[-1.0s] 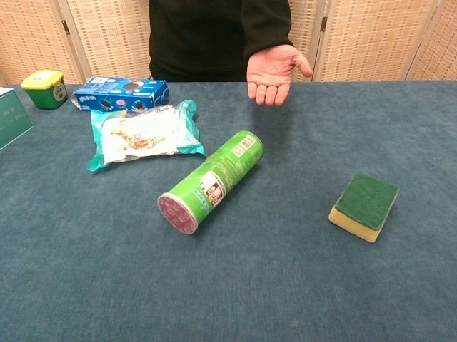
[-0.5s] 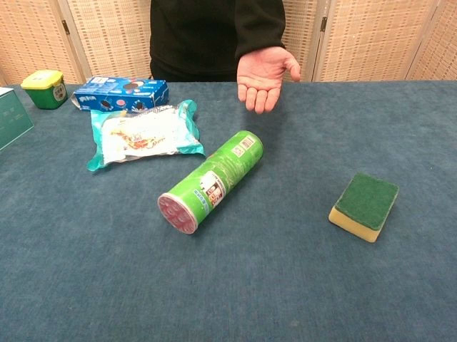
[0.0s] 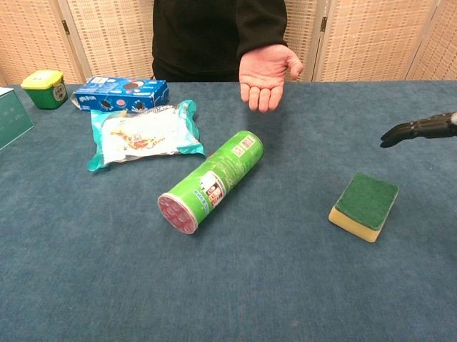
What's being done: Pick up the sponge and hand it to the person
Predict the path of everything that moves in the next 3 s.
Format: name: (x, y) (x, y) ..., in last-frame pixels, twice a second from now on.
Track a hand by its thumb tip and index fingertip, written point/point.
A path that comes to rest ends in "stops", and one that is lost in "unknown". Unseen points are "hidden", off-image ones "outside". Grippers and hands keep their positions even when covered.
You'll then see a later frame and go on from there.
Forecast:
green and yellow sponge: (364, 207) (364, 207) (364, 207) (367, 197) (332, 89) (289, 48) (293, 74)
five-fingered robot hand: (456, 183)/(381, 146) (405, 205)/(340, 169) (397, 224)/(333, 190) (388, 200)/(340, 182) (351, 98)/(308, 63) (300, 59)/(268, 27) (318, 98)/(277, 46)
human hand: (294, 78)/(272, 109) (313, 74)/(274, 108) (321, 73)/(282, 109) (325, 75)/(285, 111) (327, 74)/(288, 110) (329, 78)/(286, 105) (321, 76)/(285, 102)

